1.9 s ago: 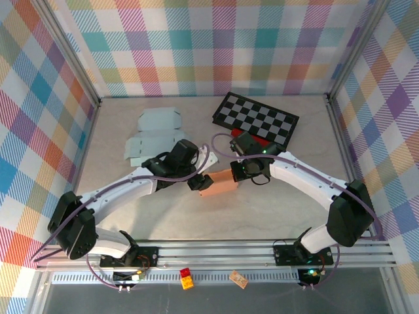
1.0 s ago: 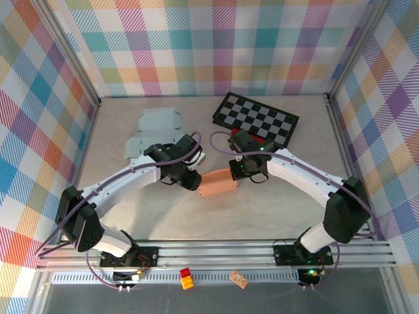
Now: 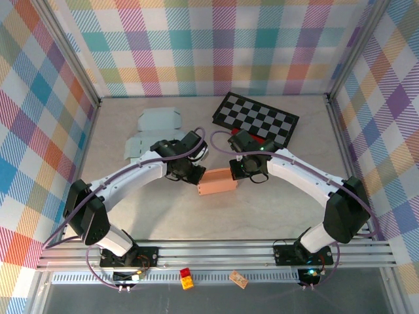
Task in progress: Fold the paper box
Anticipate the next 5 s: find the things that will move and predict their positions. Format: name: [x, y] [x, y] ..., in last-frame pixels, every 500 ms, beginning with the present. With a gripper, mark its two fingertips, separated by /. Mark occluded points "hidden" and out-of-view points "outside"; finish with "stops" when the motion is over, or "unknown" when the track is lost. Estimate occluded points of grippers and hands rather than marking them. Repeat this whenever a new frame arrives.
robot's left gripper: [195, 178]/[195, 178] [197, 177]/[197, 177] [198, 177]/[199, 177] [199, 178]/[199, 178] [198, 181]/[198, 181] [199, 181]/[200, 181] [200, 182]/[201, 182] [200, 182]/[201, 182] [197, 179]/[204, 179] [197, 179]/[204, 176] [198, 182]/[202, 180]
robot's right gripper: [237, 173]/[238, 173] [237, 173]/[237, 173] [237, 173]/[238, 173] [238, 173]/[238, 173] [237, 175]/[238, 175] [232, 180]/[247, 181] [238, 161]/[247, 176] [237, 171]/[243, 183] [238, 174]/[243, 184] stops

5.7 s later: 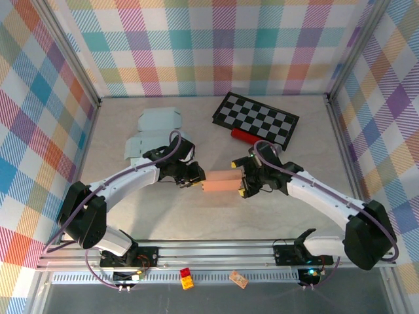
pink paper box: [222, 181] [224, 180] [226, 179] [254, 186] [276, 192] stops
light blue paper box blank: [158, 138] [158, 138] [158, 138] [158, 138] [158, 138] [158, 138] [158, 138] [160, 140] [171, 149] [175, 155] [176, 157]
robot's left gripper: [200, 182]/[203, 180] [202, 182]/[204, 181] [207, 186]/[212, 184] [208, 180]/[214, 177] [207, 180]/[213, 178] [190, 169]/[197, 166] [146, 153]/[150, 148] [135, 143]/[137, 138] [150, 158]/[152, 154] [160, 171]/[162, 167] [162, 172]/[164, 168]
robot's right gripper: [234, 168]/[239, 189] [230, 168]/[233, 186] [235, 169]/[238, 180] [270, 173]/[273, 183] [289, 187]/[295, 206] [286, 166]/[296, 182] [219, 162]/[230, 172] [198, 155]/[205, 168] [201, 156]/[208, 170] [211, 152]/[216, 162] [209, 153]/[213, 161]

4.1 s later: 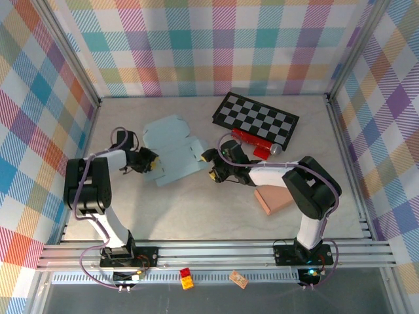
light blue paper box blank: [173, 151] [175, 156] [177, 157] [178, 155] [180, 151] [182, 147] [183, 145] [183, 144] [183, 141] [182, 136] [181, 135]
robot's left gripper: [155, 164]/[157, 159] [160, 171]/[162, 167] [162, 172]/[164, 168] [161, 171]/[164, 166] [159, 156]/[167, 150] [154, 178]/[159, 163] [174, 166]/[178, 149] [185, 168]/[187, 151] [183, 154]/[183, 154] [180, 145]/[180, 145] [181, 140]/[181, 140]
robot's right gripper: [203, 158]/[210, 171] [212, 153]/[216, 163] [209, 153]/[212, 161] [208, 155]/[209, 157] [210, 148]/[210, 148] [215, 141]/[215, 141] [215, 140]/[215, 140] [215, 140]/[215, 140] [216, 140]/[217, 141] [218, 128]/[221, 141] [196, 138]/[199, 147]

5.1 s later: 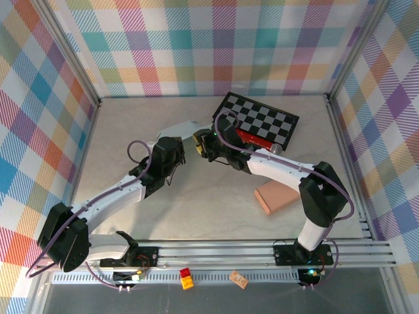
light blue paper box blank: [181, 135] [183, 135] [183, 135] [183, 134] [183, 134] [186, 135] [196, 137] [208, 145] [205, 164] [201, 172] [200, 172]
robot's left gripper: [180, 140]/[180, 140] [180, 139]/[180, 139] [181, 140]/[181, 139] [181, 140]/[181, 139] [182, 140]/[181, 140] [182, 140]/[182, 140] [165, 130]/[164, 115] [150, 134]/[154, 121] [150, 145]/[157, 134] [149, 159]/[156, 150] [143, 168]/[150, 161]
robot's right gripper: [195, 136]/[197, 144] [195, 135]/[197, 141] [192, 135]/[194, 141] [190, 134]/[191, 136] [190, 133]/[191, 136] [191, 133]/[191, 134] [200, 127]/[201, 128] [212, 118]/[212, 118] [197, 142]/[197, 142] [192, 144]/[192, 144] [189, 146]/[189, 147]

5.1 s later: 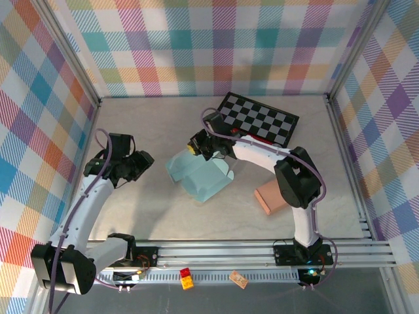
light blue paper box blank: [200, 171] [200, 174] [198, 170] [203, 166] [204, 167] [205, 166] [209, 160] [213, 158] [214, 158] stops
robot's left gripper: [142, 169]/[149, 162] [143, 172]/[150, 166] [145, 171]/[150, 167] [153, 176]/[156, 174] [165, 179]/[170, 177] [170, 181]/[177, 181] [175, 174]/[181, 175] [182, 171]/[187, 173] [186, 170]/[191, 173] stops
robot's right gripper: [189, 148]/[189, 148] [188, 150]/[188, 151] [187, 147]/[187, 148] [191, 150]/[191, 151] [191, 152]/[191, 152] [190, 150]/[190, 150] [195, 146]/[195, 147] stops

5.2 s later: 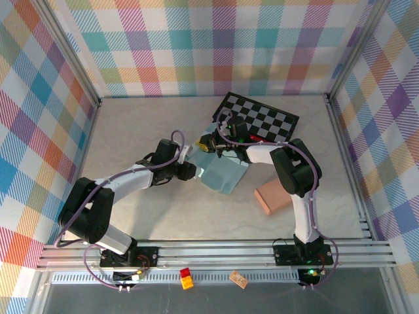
light blue paper box blank: [217, 161] [217, 162] [219, 165] [218, 164] [218, 165] [218, 167] [218, 167] [216, 170] [215, 167] [211, 157] [207, 152]
robot's left gripper: [189, 169]/[195, 171] [188, 169]/[195, 172] [190, 173]/[198, 176] [191, 172]/[198, 174] [192, 171]/[198, 172] [190, 171]/[196, 172] [190, 170]/[195, 170] [192, 167]/[193, 167] [192, 159]/[193, 159] [185, 156]/[185, 156] [178, 158]/[178, 158]
robot's right gripper: [196, 144]/[196, 145] [195, 144]/[196, 145] [199, 149]/[199, 149] [200, 145]/[200, 146] [201, 147]/[201, 147] [201, 149]/[201, 150] [201, 149]/[202, 149] [203, 146]/[203, 147] [203, 143]/[206, 152] [221, 121]/[228, 134] [228, 119]/[237, 128]

